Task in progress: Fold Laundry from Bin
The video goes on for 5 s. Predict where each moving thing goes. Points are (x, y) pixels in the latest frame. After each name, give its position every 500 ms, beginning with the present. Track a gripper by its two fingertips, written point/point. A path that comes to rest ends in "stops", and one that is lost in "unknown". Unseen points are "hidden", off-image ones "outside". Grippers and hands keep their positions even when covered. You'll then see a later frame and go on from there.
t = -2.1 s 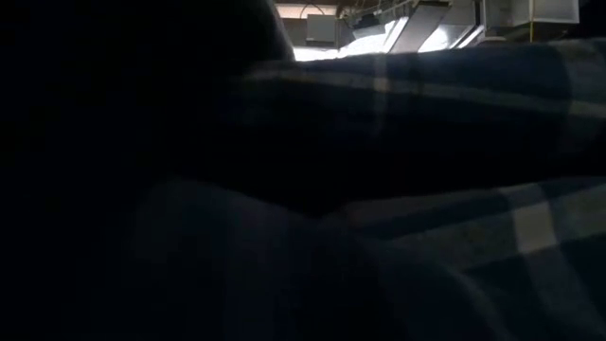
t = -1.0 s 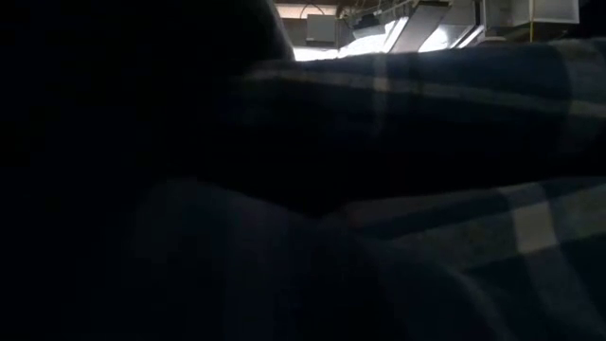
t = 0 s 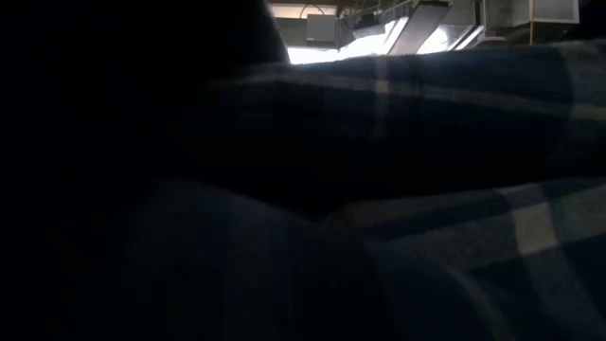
blue plaid shirt: (322, 205) (308, 188) (305, 176) (307, 178) (308, 181) (309, 182) (309, 184) (309, 186) (309, 186) (311, 187) (311, 191)
left gripper: (267, 180)/(205, 185) (327, 104)/(289, 104) outside outside outside outside outside outside outside outside (260, 118)/(223, 123)

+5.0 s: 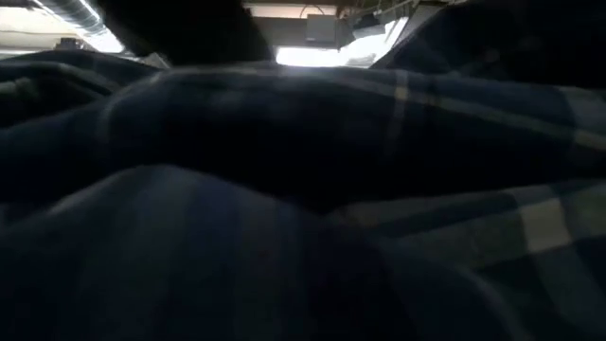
blue plaid shirt: (311, 191) (320, 200) (337, 215) (331, 227) (331, 227) (331, 227) (331, 227) (330, 226) (324, 225) (318, 216) (313, 198)
left gripper: (260, 118)/(223, 123) (191, 156)/(144, 163) (156, 204)/(99, 213) (153, 204)/(97, 213) (153, 204)/(97, 213) (154, 204)/(97, 213) (155, 204)/(98, 213) (160, 200)/(104, 210) (181, 185)/(128, 194) (174, 164)/(123, 172) (124, 135)/(76, 142)

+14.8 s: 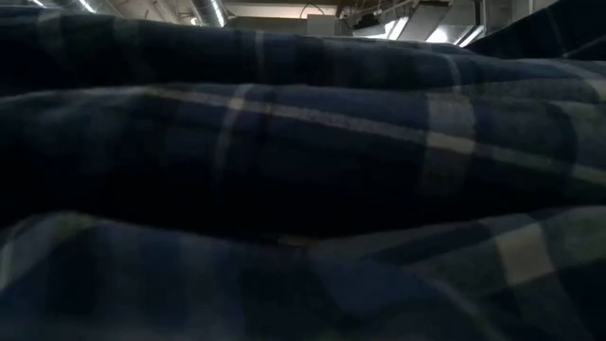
blue plaid shirt: (303, 184) (303, 186) (303, 187) (303, 185) (303, 187) (303, 192) stops

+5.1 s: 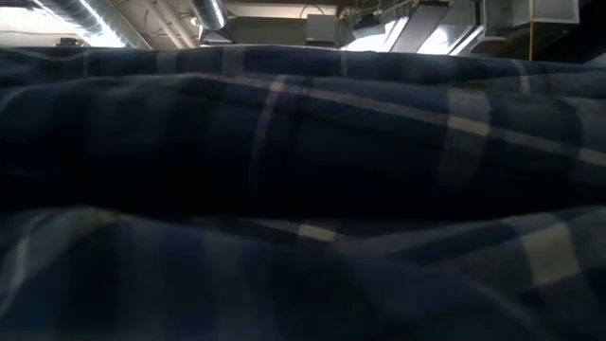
blue plaid shirt: (303, 196) (303, 194) (303, 171) (301, 173) (300, 178) (298, 192) (301, 192) (301, 192) (301, 206) (301, 235) (301, 218)

